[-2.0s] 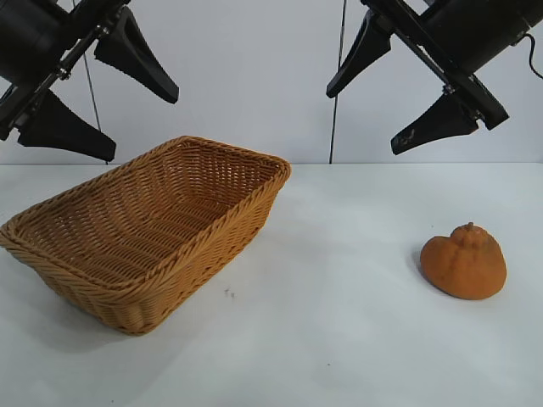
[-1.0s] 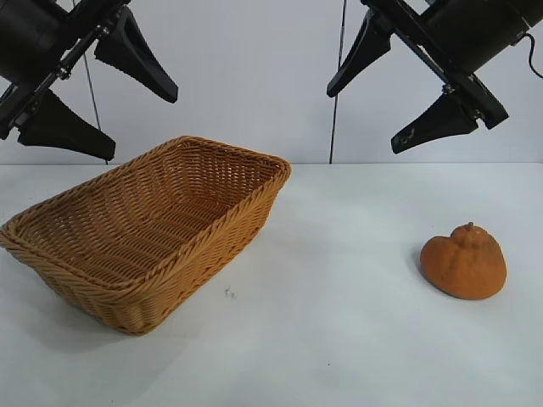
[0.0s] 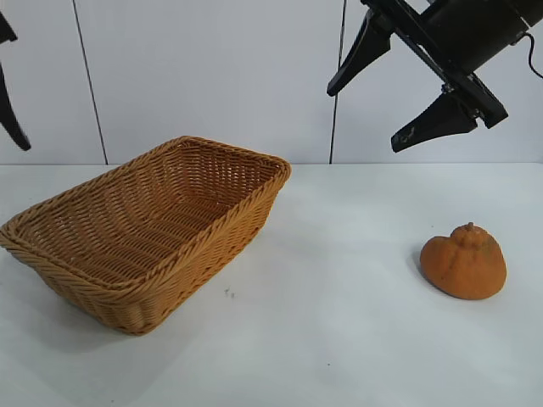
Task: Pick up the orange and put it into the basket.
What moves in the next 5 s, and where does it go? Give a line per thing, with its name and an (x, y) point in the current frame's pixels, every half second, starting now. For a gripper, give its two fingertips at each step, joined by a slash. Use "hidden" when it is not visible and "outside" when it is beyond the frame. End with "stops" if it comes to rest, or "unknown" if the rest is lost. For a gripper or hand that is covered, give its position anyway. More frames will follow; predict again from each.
brown wicker basket: (146, 233) (146, 233) (146, 233) (146, 233) (146, 233) (164, 233) (191, 202) (208, 202) (222, 248) stops
left gripper: (27, 149)/(0, 192) (33, 176)/(0, 211) (48, 165)/(0, 198) (59, 194)/(10, 230) (76, 247)/(29, 287) (66, 264)/(51, 285) (75, 202)/(51, 200) (97, 192)/(67, 184) (117, 242)/(84, 234) (143, 218)/(65, 245) (41, 116)/(0, 127)

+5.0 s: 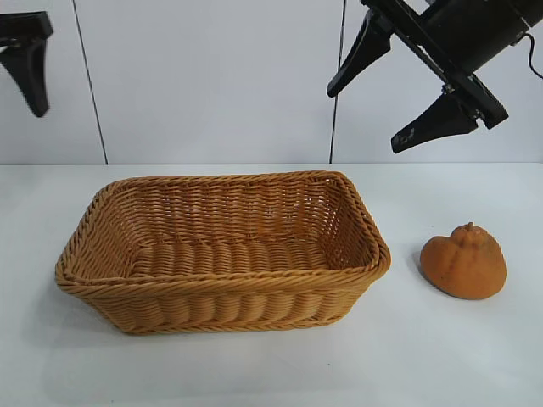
orange with knobbed top: (463, 263) (463, 263) (463, 263) (463, 263) (463, 263) (463, 263) (463, 263) (463, 263) (464, 261) (466, 233) (444, 117)
right gripper: (329, 96)/(394, 151) (330, 97)/(395, 152) (336, 107)/(403, 159) (344, 111)/(414, 158) (397, 117)/(477, 141) (430, 120)/(512, 140) (455, 121)/(536, 139) (454, 155)/(536, 175) (442, 235)/(511, 250) (466, 224)/(487, 216) (442, 111)/(467, 100)

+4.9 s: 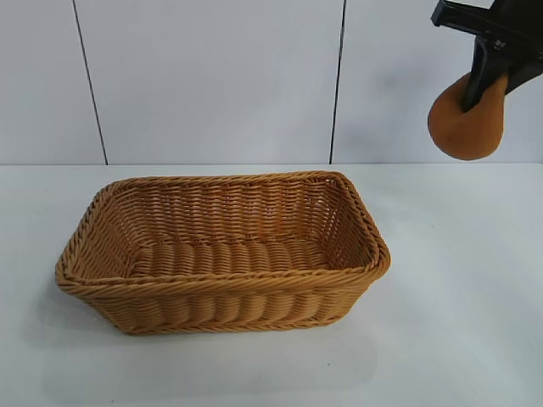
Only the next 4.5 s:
orange with knobbed top: (467, 117) (322, 117) (218, 200) (223, 244) (220, 251) stops
right gripper: (465, 110)/(490, 100) (321, 113)/(347, 102) (218, 197)/(242, 187) (197, 230)/(255, 228) (207, 205)/(294, 200) (260, 147)/(347, 142) (336, 95)/(422, 91) (438, 92)/(523, 92) (518, 146)/(541, 146) outside

